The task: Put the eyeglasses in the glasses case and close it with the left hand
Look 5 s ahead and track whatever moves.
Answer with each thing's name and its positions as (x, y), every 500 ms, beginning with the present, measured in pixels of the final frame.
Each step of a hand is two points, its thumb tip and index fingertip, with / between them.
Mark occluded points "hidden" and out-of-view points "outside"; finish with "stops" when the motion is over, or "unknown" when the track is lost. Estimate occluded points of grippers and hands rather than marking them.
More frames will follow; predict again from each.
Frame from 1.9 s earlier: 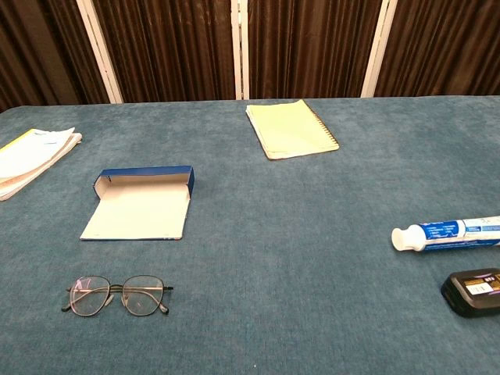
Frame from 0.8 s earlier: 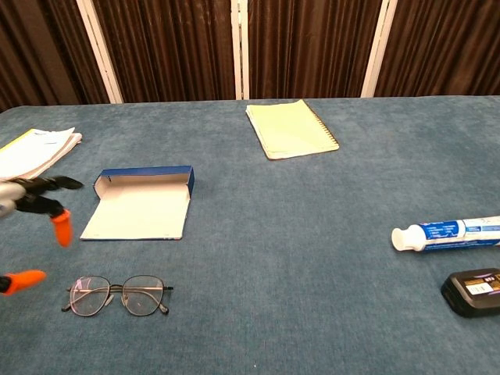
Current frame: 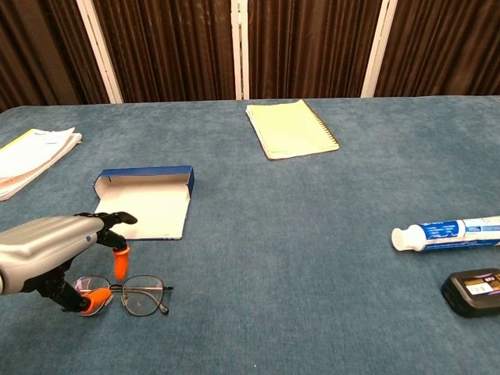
thin-rimmed eyeglasses: (117, 296) (117, 296) (117, 298) (114, 292) (117, 238) (127, 196) (137, 187) (140, 193) (141, 195) (141, 195) (145, 193)
left robot hand: (109, 291)/(120, 279) (114, 291)/(119, 284) (116, 291)/(120, 286) (114, 284)/(117, 282) (116, 232)/(118, 229) (127, 191)/(128, 188) (138, 181)/(138, 180) (137, 178)/(149, 155) (139, 200)/(158, 139) (140, 199)/(159, 134) (149, 192)/(168, 129)

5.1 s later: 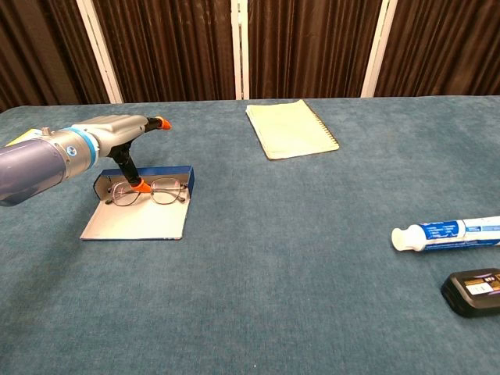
thin-rimmed eyeglasses: (146, 192) (147, 189) (147, 188) (149, 187) (151, 186) (151, 186) (151, 186) (151, 186) (151, 186) (152, 185) (153, 181)
left robot hand: (152, 191)/(170, 128) (152, 185)/(172, 122) (136, 196)/(158, 133) (128, 197)/(151, 135) (124, 199)/(148, 142) (110, 219)/(140, 175) (120, 236)/(149, 197) (127, 243)/(155, 205) (132, 242)/(154, 208) (133, 240)/(155, 208) (133, 234)/(154, 202)

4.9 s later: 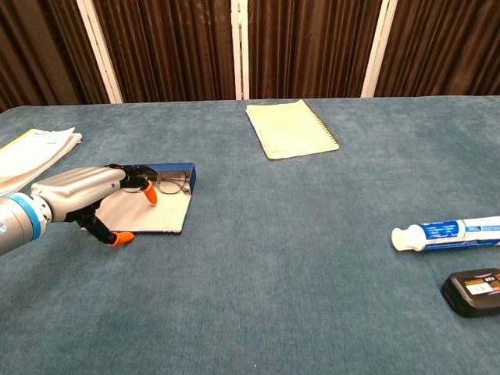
thin-rimmed eyeglasses: (153, 182) (154, 179) (156, 176) (157, 183) (145, 201) (136, 217) hidden hidden hidden hidden hidden
blue glasses case: (141, 198) (142, 193) (148, 182) (148, 187) (139, 202) (133, 215) (137, 216) stops
left robot hand: (134, 235)/(155, 203) (133, 228)/(153, 197) (134, 199)/(152, 183) (134, 199)/(143, 190) (120, 203)/(127, 198) (116, 207)/(123, 202) (127, 206)/(139, 196) (120, 206)/(152, 148) (122, 229)/(165, 163) (128, 234)/(155, 199) (127, 235)/(151, 202)

